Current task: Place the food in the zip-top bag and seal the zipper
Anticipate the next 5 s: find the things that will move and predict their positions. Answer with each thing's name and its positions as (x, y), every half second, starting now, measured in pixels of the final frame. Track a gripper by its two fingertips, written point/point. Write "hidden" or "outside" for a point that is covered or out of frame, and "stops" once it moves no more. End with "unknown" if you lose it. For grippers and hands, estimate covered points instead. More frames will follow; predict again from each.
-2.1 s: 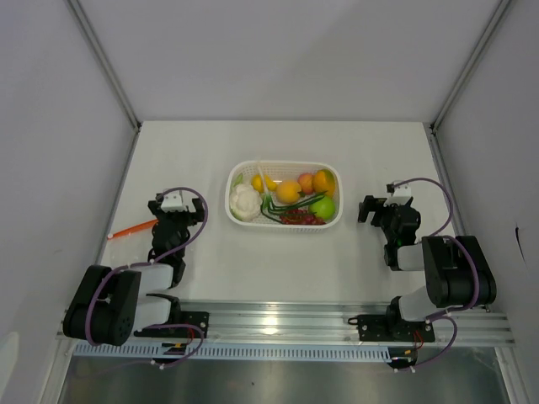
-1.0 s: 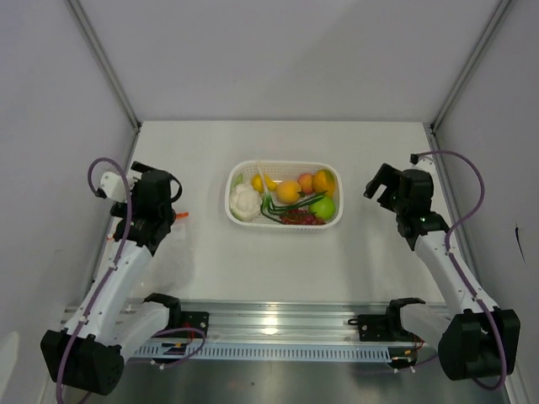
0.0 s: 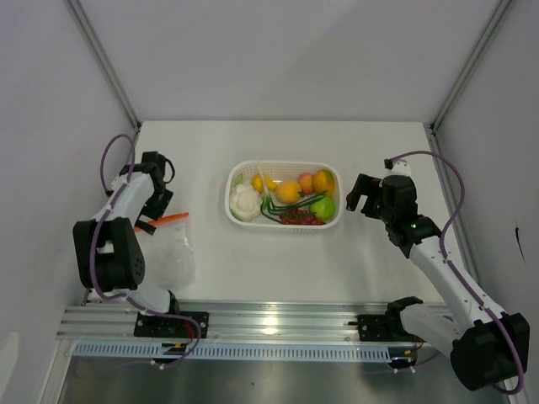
clear zip-top bag with orange zipper: (155, 256) (155, 256) (155, 259) (158, 250) (170, 231) (181, 236) (185, 240) (187, 241) (190, 244) stops
robot's left gripper: (150, 233)/(162, 210) (148, 233)/(158, 213) (155, 238)/(160, 229) (159, 225)/(159, 225) (193, 209)/(193, 209) (212, 231)/(212, 231) (215, 235)/(215, 235) (215, 235)/(215, 235) (208, 236)/(219, 233) (210, 236)/(211, 236) (193, 232)/(193, 232)
robot's right gripper: (349, 196)/(377, 202) (348, 196)/(376, 202) (349, 196)/(376, 201) (339, 199)/(367, 203) (274, 199)/(300, 194) (226, 210)/(244, 208) (212, 209)/(225, 208) (215, 215)/(219, 214) (217, 218)/(217, 218) (213, 222)/(213, 222) (234, 215)/(234, 215)

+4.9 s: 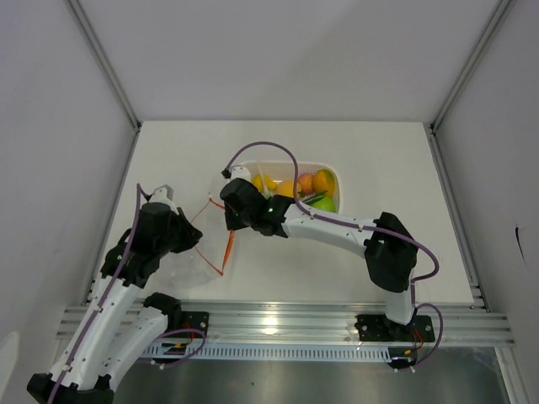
clear zip-top bag with orange zipper: (192, 247) (186, 243) (180, 239) (183, 237) (184, 236) (185, 236) (186, 235) (189, 234) (191, 235) (195, 239) (201, 242)
green onion: (280, 201) (280, 201) (280, 201) (280, 201) (280, 200) (282, 200) (274, 207) (258, 221) (243, 229) (236, 233) (233, 234)
robot's left gripper: (200, 233)/(200, 233) (188, 232)/(188, 232) (191, 225)/(191, 225) (195, 221)/(195, 221) (198, 220)/(198, 220) (198, 220)/(198, 220) (201, 223)/(201, 223) (203, 221)/(203, 221) (206, 219)/(206, 219) (210, 223)/(210, 223) (216, 228)/(216, 228)
robot's right gripper: (228, 219)/(228, 219) (221, 221)/(237, 214) (255, 162)/(264, 160) (260, 163)/(266, 162) (256, 166)/(262, 164) (260, 169)/(261, 169) (266, 146)/(268, 146) (254, 149)/(256, 149) (248, 171)/(250, 172) (247, 172)/(249, 173) (249, 176)/(251, 177)

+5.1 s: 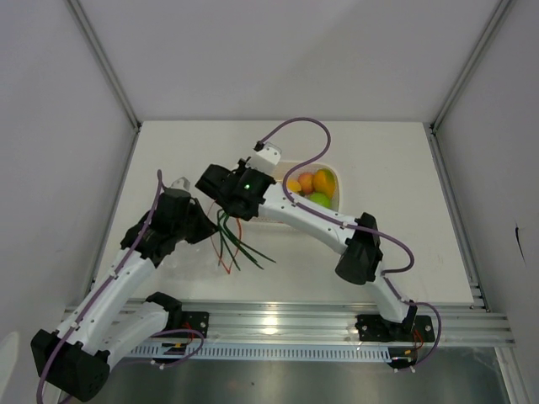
clear zip-top bag with orange zipper: (202, 242) (205, 244) (211, 237) (216, 240) (217, 243) (217, 246) (217, 246) (215, 247) (210, 250) stops
green onion: (232, 234) (234, 236) (244, 257) (250, 248) (251, 241) (254, 238) (266, 238) (271, 237) (271, 237) (272, 237) (277, 225)
robot's left gripper: (217, 228)/(217, 228) (222, 230)/(222, 230) (228, 223)/(228, 223) (230, 222)/(230, 222) (232, 221)/(232, 221) (232, 225)/(232, 225) (233, 228)/(233, 228) (229, 231)/(229, 231) (226, 234)/(226, 234) stops
robot's right gripper: (249, 177)/(251, 178) (252, 182)/(254, 183) (254, 203)/(256, 204) (243, 199)/(247, 200) (241, 206)/(259, 207) (256, 186)/(275, 185) (262, 194)/(276, 193) (271, 193)/(282, 196) (265, 200)/(276, 204) (266, 210)/(274, 212) (270, 201)/(270, 202)

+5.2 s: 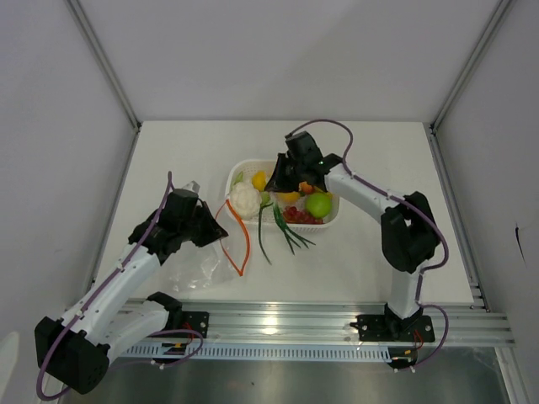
clear zip-top bag with orange zipper: (209, 251) (215, 250) (223, 249) (225, 249) (226, 250) (227, 250) (227, 251) (228, 251) (232, 252) (237, 252) (242, 252)
green onion: (280, 220) (278, 201) (276, 197) (267, 203) (255, 208) (246, 212) (247, 214) (255, 211) (256, 215) (253, 225) (255, 235)
robot's left gripper: (226, 234)/(226, 234) (233, 233)/(233, 233) (239, 234)/(239, 234) (241, 236)/(241, 236) (243, 237)/(243, 237) (243, 237)/(243, 237) (244, 237)/(244, 237) (244, 238)/(244, 238) (246, 240)/(246, 240) (249, 240)/(249, 240) (250, 238)/(250, 238)
robot's right gripper: (267, 189)/(268, 189) (263, 161)/(264, 162) (262, 154)/(262, 154) (253, 160)/(253, 160) (235, 165)/(235, 165) (227, 164)/(227, 164) (232, 175)/(232, 175) (251, 164)/(251, 165) (241, 175)/(241, 175) (234, 184)/(235, 184) (240, 204)/(241, 204)

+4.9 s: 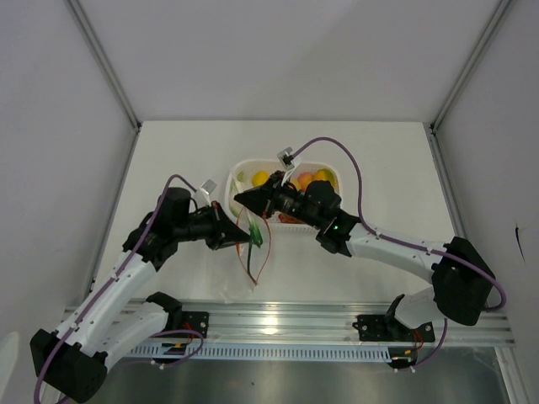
clear zip-top bag with orange zipper: (241, 252) (244, 251) (243, 251) (240, 249) (236, 249) (228, 245) (205, 238) (186, 236) (191, 239) stops
green onion: (253, 231) (259, 244) (262, 246) (252, 252) (243, 259) (236, 254) (212, 246) (193, 241) (197, 246) stops
robot's left gripper: (251, 238)/(251, 238) (250, 238)/(250, 238) (248, 236)/(248, 236) (243, 231)/(243, 231) (241, 231)/(241, 231) (234, 232)/(234, 232) (205, 225)/(205, 225) (179, 222)/(179, 222) (182, 227)/(182, 227) stops
robot's right gripper: (236, 195)/(236, 195) (244, 215)/(245, 214) (250, 220)/(252, 219) (248, 222)/(253, 221) (249, 231)/(253, 230) (246, 221)/(268, 216) (280, 179)/(302, 180) (249, 184)/(271, 182) (224, 191)/(246, 186) (231, 197)/(253, 191) (239, 194)/(261, 189)

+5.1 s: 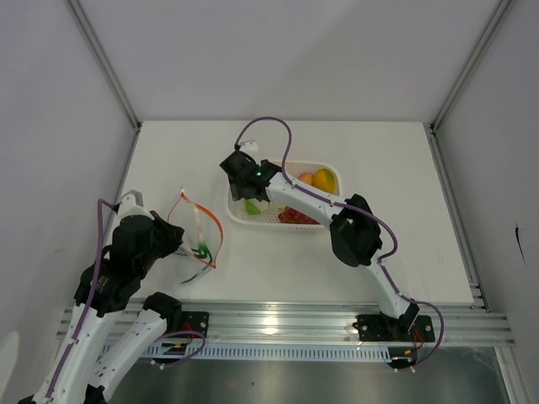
clear zip-top bag with orange zipper: (191, 240) (193, 241) (200, 243) (203, 245) (206, 247) (208, 249) (200, 252) (212, 246) (215, 253) (206, 261) (209, 259)
green onion: (197, 248) (199, 249) (206, 252) (208, 253) (209, 254) (209, 256) (198, 260) (213, 257) (215, 263) (202, 272) (204, 263)
white cauliflower with green leaves: (254, 195) (259, 195) (274, 199) (260, 209) (245, 218) (231, 227) (226, 234) (235, 228) (235, 230) (233, 238) (237, 257)
robot's left gripper: (181, 229)/(181, 229) (183, 229)/(183, 229) (196, 229)/(196, 229) (204, 226)/(204, 226) (207, 225)/(207, 225) (210, 226)/(210, 226) (215, 227)/(215, 227) (218, 227)/(218, 227) (221, 232)/(221, 232) (218, 242)/(218, 242) (223, 232)/(223, 232)
robot's right gripper: (242, 193)/(263, 189) (257, 193)/(261, 192) (271, 191)/(274, 190) (249, 191)/(254, 190) (232, 213)/(238, 211) (227, 220)/(233, 218) (219, 231)/(225, 229) (232, 225)/(237, 224) (231, 225)/(236, 223) (229, 234)/(234, 233) (227, 256)/(232, 253)

